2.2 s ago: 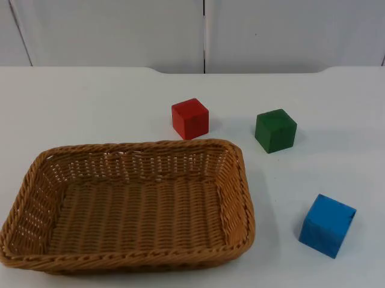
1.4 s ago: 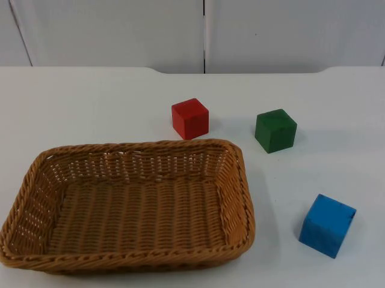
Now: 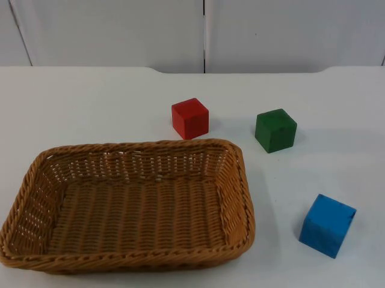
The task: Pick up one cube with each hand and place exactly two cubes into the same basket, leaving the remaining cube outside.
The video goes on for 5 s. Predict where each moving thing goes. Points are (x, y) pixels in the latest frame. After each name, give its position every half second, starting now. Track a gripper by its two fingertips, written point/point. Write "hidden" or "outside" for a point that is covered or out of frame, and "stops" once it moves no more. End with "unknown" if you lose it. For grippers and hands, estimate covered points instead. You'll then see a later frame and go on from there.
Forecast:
robot's left gripper: outside outside outside outside/(30, 101) (40, 116)/(99, 112) (149, 115)/(210, 126) (229, 145)/(290, 182) (297, 171)/(368, 216) (323, 197)/outside (328, 203)/outside (324, 206)/outside
robot's right gripper: outside outside outside outside (360, 46)/outside (333, 57)/(381, 54) (290, 73)/(334, 65) (278, 91)/(320, 83) (271, 102)/(312, 96) (268, 106)/(309, 100) (267, 103)/(308, 97)

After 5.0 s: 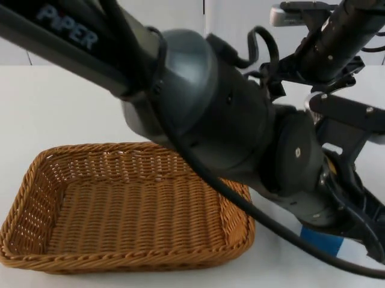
blue cube: (327, 226) (327, 226) (327, 226) (327, 226) (330, 223) (349, 182) (363, 140) (349, 124) (266, 97) (148, 83) (85, 93)
green cube: hidden (276, 130) (276, 130) (276, 130) hidden hidden hidden hidden (318, 4) (298, 6) (254, 15)
robot's left gripper: (324, 206)/outside (305, 211)/(367, 242) (302, 218)/(361, 250) (301, 219)/(360, 251) (314, 224)/(348, 243) (337, 182)/(376, 200) (357, 107)/outside (340, 113)/(384, 138) (260, 76)/(298, 97) (122, 64)/(156, 77) (54, 80)/(90, 91)
robot's right gripper: (267, 103)/(308, 97) (256, 101)/(298, 94) (254, 132)/(293, 125) (254, 139)/(293, 131) (264, 139)/(285, 135) (272, 82)/(295, 79) outside (298, 9)/(324, 6) (300, 11)/(326, 8) (289, 13)/(315, 10) (241, 25)/(266, 18)

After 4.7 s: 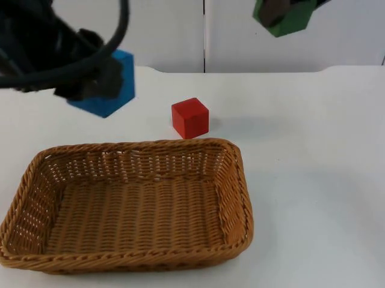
blue cube: (102, 83) (75, 100) (61, 123) (52, 137) (64, 153) (79, 174) (91, 192) (91, 199) (88, 211) (84, 223) (84, 223)
green cube: (285, 8) (234, 20) (204, 38) (188, 77) (191, 124) (188, 158) (187, 186) (189, 194) (190, 201) stops
robot's left gripper: (84, 72)/(118, 82) (46, 92)/(82, 103) (19, 142)/(56, 147) (21, 136)/(58, 138) (55, 157)/(90, 162) (67, 176)/(100, 181) (71, 191)/(103, 197) (72, 200)/(103, 206) (69, 199)/(106, 207) (66, 203)/(107, 211) (52, 142)/(98, 148)
robot's right gripper: (271, 17)/(297, 12) (219, 31)/(244, 22) (172, 48)/(199, 35) (178, 96)/(202, 80) (173, 146)/(194, 127) (177, 193)/(194, 173) (175, 199)/(192, 179) (177, 208)/(194, 188) (179, 216)/(196, 196) (174, 212)/(198, 185) (161, 82)/(193, 56)

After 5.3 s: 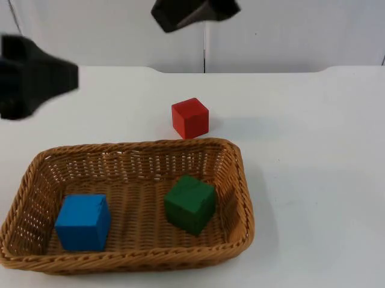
robot's left gripper: (16, 76)/(67, 80) outside/(4, 49) outside outside outside outside outside outside outside outside outside
robot's right gripper: (171, 14)/outside outside outside outside outside outside outside outside outside outside outside

